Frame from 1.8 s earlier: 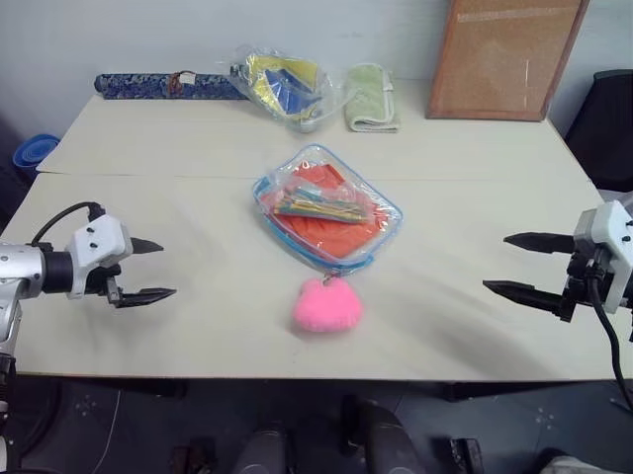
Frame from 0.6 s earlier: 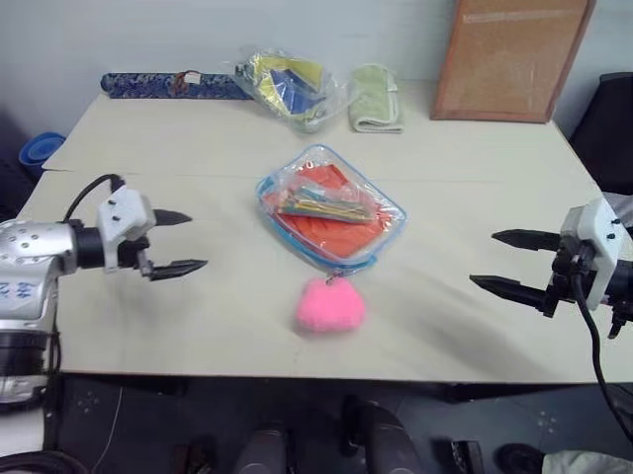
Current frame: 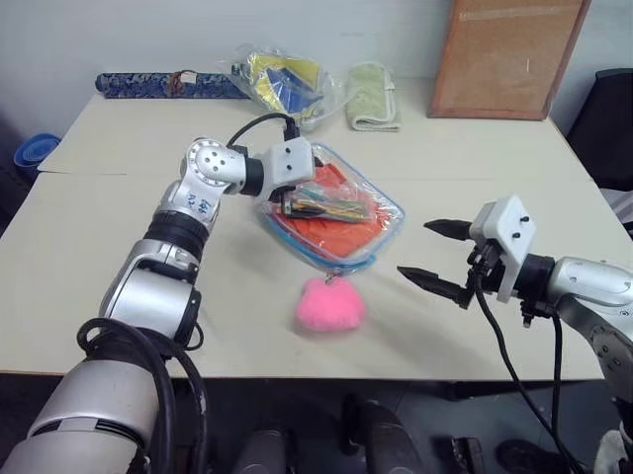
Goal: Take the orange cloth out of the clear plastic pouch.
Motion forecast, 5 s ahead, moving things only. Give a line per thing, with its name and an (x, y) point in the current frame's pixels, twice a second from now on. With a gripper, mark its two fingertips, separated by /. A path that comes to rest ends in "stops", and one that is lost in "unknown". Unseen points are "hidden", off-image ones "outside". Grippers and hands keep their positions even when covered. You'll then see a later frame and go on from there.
clear bag of colorful cable ties: (320, 201) (325, 201) (322, 198) (165, 210) (92, 240) (78, 253) stops
clear plastic pouch with blue trim: (329, 209) (329, 209) (329, 209) (329, 209) (329, 209) (329, 209) (329, 209) (333, 209) (336, 209) (334, 239) (331, 260)
orange cloth: (326, 208) (326, 208) (326, 208) (326, 208) (326, 208) (326, 208) (326, 208) (330, 208) (332, 208) (331, 238) (328, 259)
pink plush heart keychain: (330, 305) (330, 305) (330, 305) (330, 305) (330, 305) (330, 305) (330, 305) (330, 305) (330, 305) (331, 340) (332, 366)
left gripper: (325, 166)/(327, 210) (338, 189)/(335, 215) (326, 198)/(324, 207) (168, 208)/(168, 213) (104, 230)/(103, 236) (120, 204)/(137, 231) (224, 177)/(232, 211) (292, 191)/(285, 212) (295, 204)/(292, 213) (287, 234)/(286, 241) (280, 248)/(278, 260)
right gripper: (423, 225)/(397, 268) (424, 225)/(397, 266) (421, 224)/(394, 266) (395, 227)/(377, 276) (379, 227)/(366, 277) (376, 231)/(363, 281) (387, 232)/(369, 281) (403, 231)/(377, 278) (407, 233)/(381, 279) (396, 239)/(374, 287) (387, 242)/(367, 291)

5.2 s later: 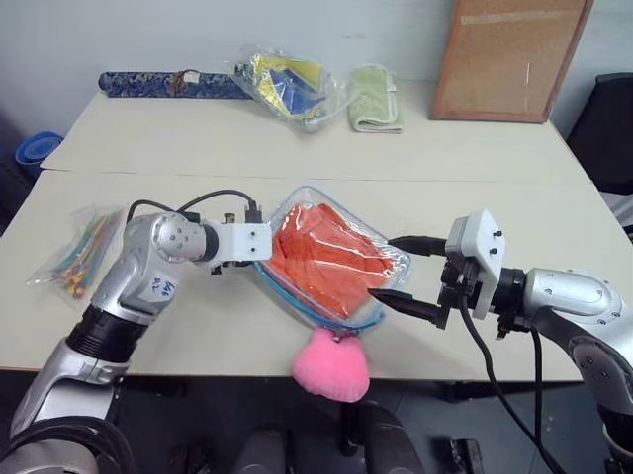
clear plastic pouch with blue trim: (330, 260) (329, 259) (340, 256) (335, 256) (318, 250) (297, 242) (275, 234) stops
orange cloth: (326, 259) (325, 258) (335, 255) (328, 255) (313, 249) (293, 241) (274, 234) stops
pink plush heart keychain: (332, 366) (332, 366) (332, 366) (332, 366) (335, 351) (339, 331) (343, 311) (343, 311) (343, 311) (347, 307) (350, 302)
left gripper: (278, 240)/(275, 259) (253, 229)/(251, 252) (288, 250)/(276, 272) (276, 261)/(273, 267) (273, 259)/(271, 264) (270, 259)/(269, 264) (267, 259)/(267, 264) (251, 263)/(256, 293) (297, 285)/(287, 319) (339, 297)/(318, 331) (333, 300)/(326, 313)
right gripper: (387, 241)/(367, 289) (394, 241)/(371, 287) (398, 242)/(374, 289) (399, 243)/(375, 290) (395, 244)/(372, 291) (390, 245)/(369, 293) (385, 247)/(365, 294) (383, 246)/(365, 294) (389, 250)/(372, 299) (393, 257)/(377, 305) (394, 246)/(377, 294)

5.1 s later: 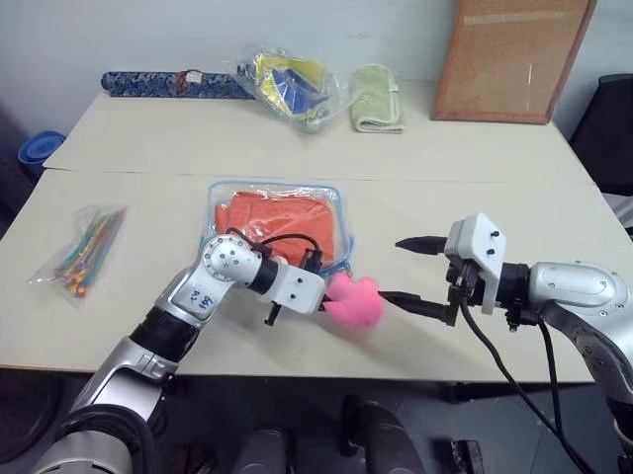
clear plastic pouch with blue trim: (277, 232) (274, 231) (268, 231) (268, 231) (286, 227) (322, 226) (348, 238) (340, 255) (333, 260) stops
orange cloth: (276, 231) (273, 231) (268, 231) (268, 230) (286, 225) (320, 224) (345, 236) (338, 255) (332, 258) stops
pink plush heart keychain: (351, 301) (330, 303) (320, 303) (320, 303) (313, 292) (283, 270) (239, 255) (192, 299) (203, 295) (209, 304) (209, 304)
left gripper: (331, 300)/(327, 309) (310, 300)/(306, 311) (301, 300)/(297, 311) (301, 301)/(297, 312) (289, 291)/(288, 300) (254, 265)/(259, 274) (211, 247)/(220, 259) (158, 297)/(165, 309) (176, 289)/(184, 308) (161, 280)/(171, 318) (282, 246)/(270, 291)
right gripper: (395, 244)/(377, 292) (362, 230)/(351, 276) (344, 238)/(342, 259) (336, 243)/(337, 258) (346, 255)/(348, 260) (372, 270)/(373, 276) (393, 292)/(395, 298) (410, 295)/(412, 300) (403, 284)/(404, 305) (425, 258)/(412, 309) (425, 256)/(405, 308)

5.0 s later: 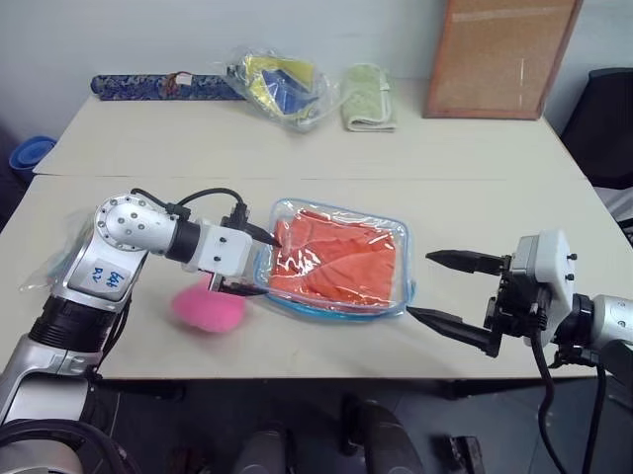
clear plastic pouch with blue trim: (333, 260) (340, 260) (341, 260) (352, 251) (366, 241) (377, 238) (379, 242) stops
orange cloth: (332, 258) (337, 259) (339, 259) (350, 252) (363, 243) (375, 240) (378, 244) (378, 244) (378, 243) (378, 248) (376, 275)
pink plush heart keychain: (209, 304) (214, 305) (215, 305) (237, 301) (265, 295) (290, 295) (294, 295) (294, 295) (294, 295) (294, 294) (293, 289)
left gripper: (282, 246)/(270, 291) (284, 269)/(274, 294) (284, 277)/(275, 299) (301, 269)/(296, 285) (321, 255)/(321, 265) (341, 253)/(344, 260) (343, 258)/(347, 264) (346, 260)/(350, 266) (348, 260)/(352, 266) (346, 256)/(349, 262) (332, 239)/(336, 245)
right gripper: (425, 256)/(405, 308) (427, 272)/(405, 324) (428, 269)/(407, 321) (422, 274)/(403, 321) (415, 280)/(398, 320) (402, 278)/(392, 300) (406, 261)/(395, 280) (408, 266)/(395, 286) (401, 270)/(392, 285) (391, 277)/(387, 287) (390, 302)/(389, 310)

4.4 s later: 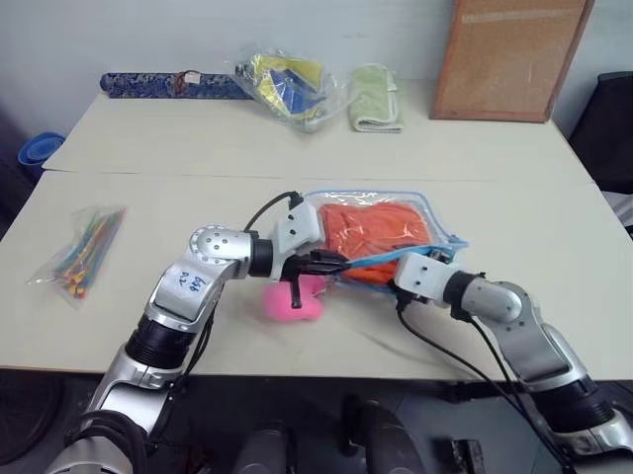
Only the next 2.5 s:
clear plastic pouch with blue trim: (381, 241) (382, 239) (384, 238) (367, 221) (348, 215) (361, 237)
orange cloth: (378, 243) (376, 269) (375, 296) (398, 325) (539, 265) (540, 257)
pink plush heart keychain: (294, 295) (293, 290) (293, 285) (287, 273) (292, 280) (288, 300)
left gripper: (348, 260)/(352, 266) (335, 242)/(339, 248) (322, 225)/(326, 231) (300, 207)/(303, 213) (308, 232)/(311, 238) (309, 264)/(310, 279)
right gripper: (392, 272)/(387, 282) (390, 297)/(389, 305) (388, 323)/(391, 329) (428, 322)/(431, 328) (545, 279)/(542, 285) (550, 284)/(535, 303)

